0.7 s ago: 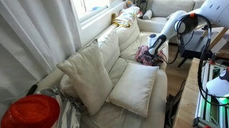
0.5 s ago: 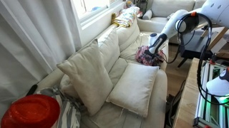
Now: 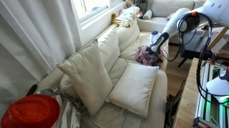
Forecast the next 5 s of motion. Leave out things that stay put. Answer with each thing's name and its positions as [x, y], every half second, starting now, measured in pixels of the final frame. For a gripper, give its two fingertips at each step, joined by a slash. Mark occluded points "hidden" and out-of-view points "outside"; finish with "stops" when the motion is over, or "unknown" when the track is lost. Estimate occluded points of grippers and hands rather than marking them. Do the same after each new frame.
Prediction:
pink patterned fringed scarf: [149, 56] [149, 56] [149, 56] [149, 56] [149, 56] [149, 56] [149, 56] [148, 56] [148, 55] [146, 51] [145, 47]
gripper: [157, 55]/[152, 53] [158, 56]/[152, 54] [157, 58]/[150, 57] [154, 58]/[150, 57] [152, 59]/[152, 59] [152, 57]/[151, 57] [148, 54]/[148, 54] [144, 50]/[144, 50] [145, 49]/[144, 49] [144, 39]/[143, 39] [147, 28]/[146, 28]

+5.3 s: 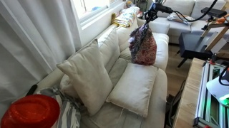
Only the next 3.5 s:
pink patterned fringed scarf: [143, 46] [142, 50] [142, 54] [141, 58] [140, 63] [138, 69] [137, 74] [136, 79]
gripper: [146, 25]/[146, 25] [149, 26]/[149, 26] [150, 28]/[150, 27] [151, 39]/[151, 39] [151, 51]/[151, 51] [148, 56]/[148, 55] [148, 56]/[144, 56] [155, 43]/[150, 44]

